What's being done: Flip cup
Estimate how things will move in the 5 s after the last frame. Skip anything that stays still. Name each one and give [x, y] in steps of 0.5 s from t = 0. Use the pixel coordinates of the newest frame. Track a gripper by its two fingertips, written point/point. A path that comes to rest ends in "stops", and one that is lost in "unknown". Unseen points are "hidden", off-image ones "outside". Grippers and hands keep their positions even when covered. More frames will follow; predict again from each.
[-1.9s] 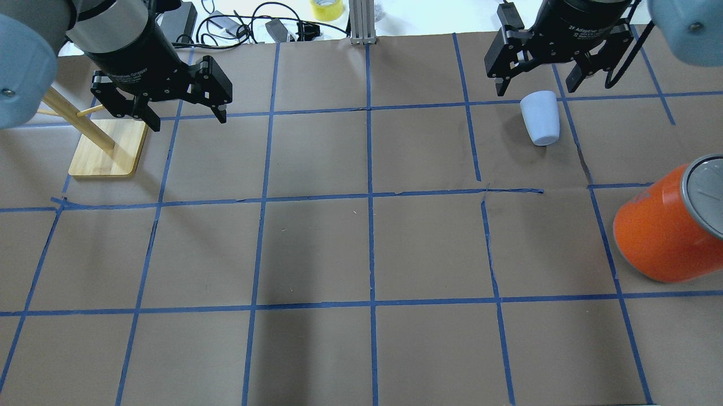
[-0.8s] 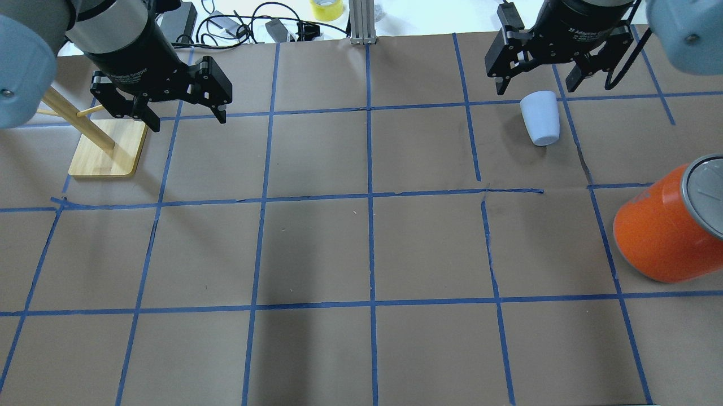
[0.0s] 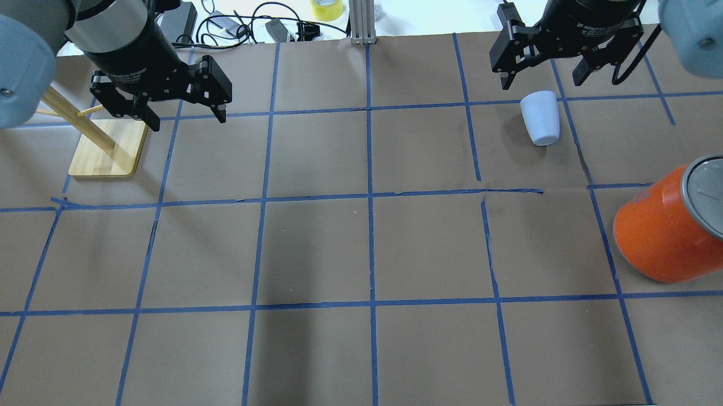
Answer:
robot's right gripper: [507, 84]/[572, 81] [509, 77]/[568, 76] [531, 78]/[581, 79] [523, 90]/[567, 89] [521, 107]/[561, 105] [517, 112]/[554, 107] [515, 113]/[552, 107] [516, 114]/[551, 106] [517, 121]/[551, 110] [523, 119]/[542, 113] [529, 114]/[538, 111]

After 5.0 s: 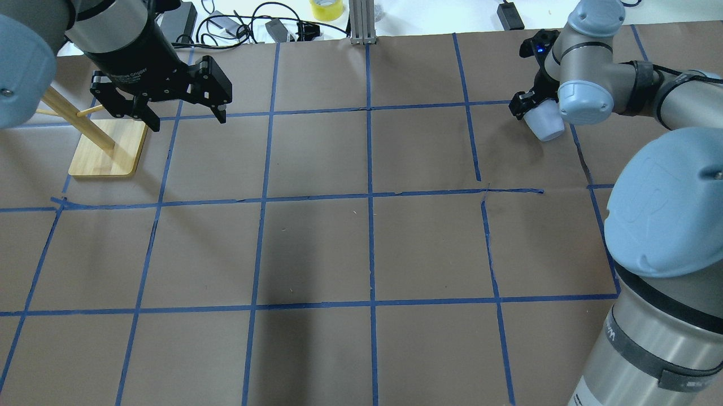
pale blue cup: [544, 118] [522, 113] [474, 119] [425, 132] [378, 159] [346, 181] [344, 187] stops
robot's right gripper: [528, 114]/[537, 111] [505, 109]/[514, 105] [453, 110]/[460, 104] [405, 132]/[410, 124] [359, 163]/[362, 153] [335, 189]/[335, 179] [332, 199]/[332, 189] stops

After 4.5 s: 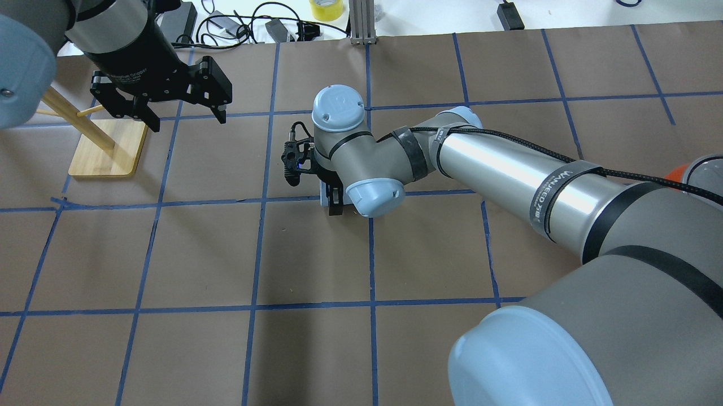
robot's left gripper: [161, 127]/[221, 118] [161, 127]/[221, 118] [161, 127]/[221, 119] [160, 127]/[220, 119] [168, 126]/[225, 115] [196, 135]/[244, 120] [251, 162]/[287, 146] [282, 183]/[312, 169] [300, 180]/[323, 164] [316, 178]/[335, 160] [321, 183]/[339, 165]
robot's right gripper: [333, 199]/[333, 190] [333, 204]/[333, 186] [334, 211]/[333, 178] [335, 209]/[333, 174] [342, 194]/[342, 159] [383, 172]/[387, 136] [439, 153]/[453, 117] [461, 150]/[491, 115] [477, 143]/[520, 112] [482, 138]/[527, 109] [499, 137]/[553, 115]

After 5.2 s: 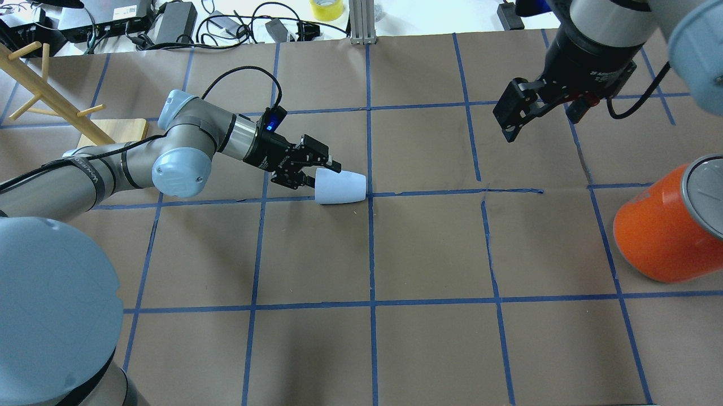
pale blue cup: [340, 186] [331, 159] [323, 132] [314, 105] [257, 118] [207, 130] [206, 130] [202, 135] stops
robot's left gripper: [322, 185]/[340, 168] [328, 183]/[339, 173] [342, 144]/[343, 142] [313, 90]/[315, 88] [246, 97]/[248, 97] [220, 122]/[223, 122] [220, 122]/[222, 122] [215, 129]/[217, 130] [215, 131]/[217, 131] [208, 133]/[219, 134] [188, 119]/[227, 123]
robot's right gripper: [510, 135]/[568, 120] [528, 123]/[592, 121] [530, 120]/[595, 118] [532, 117]/[597, 115] [532, 115]/[598, 113] [533, 116]/[600, 114] [534, 116]/[602, 115] [534, 124]/[602, 123] [523, 105]/[589, 102] [517, 84]/[583, 80] [512, 86]/[577, 82]

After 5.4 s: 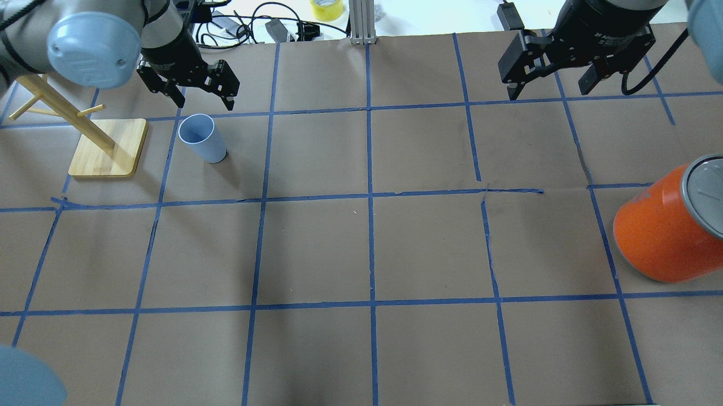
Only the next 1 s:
robot's left gripper: [185, 105]/[230, 107] [193, 119]/[245, 120] [170, 138]/[228, 134]

